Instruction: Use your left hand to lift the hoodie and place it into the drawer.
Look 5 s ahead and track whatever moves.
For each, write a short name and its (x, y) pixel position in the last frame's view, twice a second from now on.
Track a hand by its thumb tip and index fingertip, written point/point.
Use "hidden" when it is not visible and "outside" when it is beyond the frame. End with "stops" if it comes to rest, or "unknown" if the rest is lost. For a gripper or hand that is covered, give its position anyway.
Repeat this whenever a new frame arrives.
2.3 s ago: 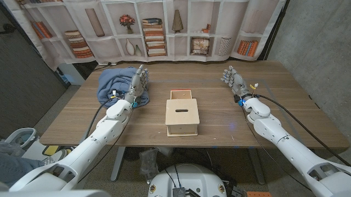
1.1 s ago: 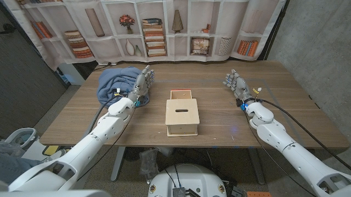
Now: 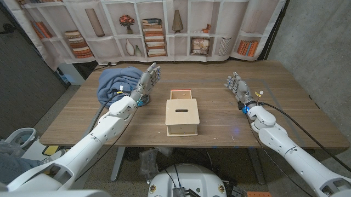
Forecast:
left robot hand: (155, 63)/(159, 67) (157, 62)/(161, 65) (155, 62)/(159, 65) (150, 61)/(155, 65) (145, 62)/(151, 65) (140, 62)/(146, 65) (137, 62)/(143, 65) (133, 62)/(139, 65) (127, 64)/(133, 65) (120, 65)/(127, 65) (113, 66)/(121, 65)

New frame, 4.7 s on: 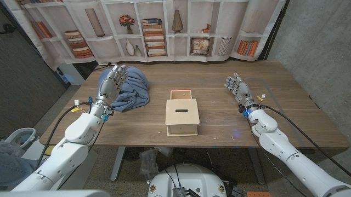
left robot hand: (117, 66)/(124, 66) (111, 66)/(118, 65) (108, 63)/(114, 63) (106, 63)/(111, 63) (105, 61)/(106, 61) (104, 60)/(101, 57) (106, 60)/(99, 55) (109, 61)/(97, 54) (116, 64)/(96, 53) (122, 68)/(97, 53) (126, 69)/(100, 54)

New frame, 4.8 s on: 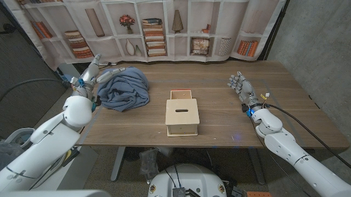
left robot hand: (125, 68)/(100, 54) (127, 70)/(101, 54) (127, 70)/(100, 54) (128, 72)/(103, 55) (130, 74)/(106, 58) (131, 77)/(108, 61) (130, 79)/(108, 63) (132, 80)/(112, 64) (135, 82)/(116, 66) (136, 84)/(117, 69) (135, 86)/(117, 71)

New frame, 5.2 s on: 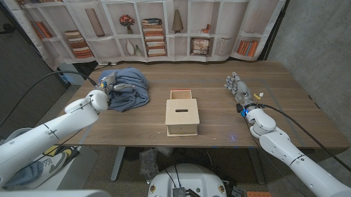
blue hoodie: (123, 88) (123, 89) (123, 89) (123, 89) (123, 89) (124, 89) (125, 89) (126, 89) (126, 89) (128, 90) (131, 90)
left robot hand: (135, 86)/(116, 72) (135, 88)/(116, 74) (136, 89)/(117, 76) (136, 91)/(117, 77) (135, 91)/(119, 78) (134, 93)/(121, 79) (134, 93)/(125, 81) (134, 93)/(126, 81) (135, 92)/(128, 82) (137, 92)/(129, 81) (138, 91)/(131, 80)
right robot hand: (234, 72)/(228, 77) (234, 72)/(228, 77) (234, 71)/(228, 76) (235, 70)/(229, 75) (236, 71)/(230, 75) (237, 71)/(231, 76) (238, 71)/(231, 76) (240, 72)/(233, 76) stops

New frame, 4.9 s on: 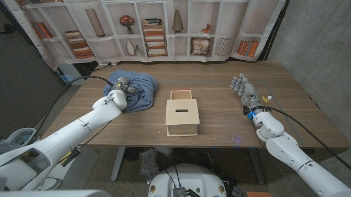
blue hoodie: (131, 90) (132, 91) (133, 92) (133, 92) (133, 91) (135, 88) (135, 86) (136, 85) (136, 83) (136, 80) (136, 77)
left robot hand: (138, 91)/(131, 80) (139, 90)/(133, 80) (140, 87)/(133, 78) (138, 86)/(131, 76) (137, 84)/(130, 73) (137, 79)/(129, 68) (135, 77)/(128, 65) (135, 73)/(128, 61) (135, 69)/(127, 57) (135, 65)/(127, 53) (134, 62)/(126, 49)

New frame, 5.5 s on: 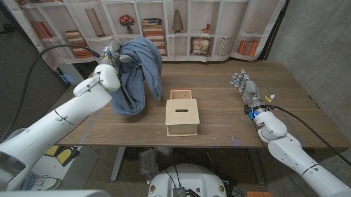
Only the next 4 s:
blue hoodie: (135, 74) (136, 71) (137, 67) (139, 63) (138, 60) (139, 58) (142, 57) (146, 57) (151, 57)
left robot hand: (134, 60)/(126, 45) (134, 55)/(126, 42) (135, 51)/(128, 37) (136, 48)/(129, 33) (136, 45)/(128, 29) (137, 42)/(129, 26) (139, 41)/(131, 24) (143, 41)/(137, 23) (149, 41)/(143, 23)

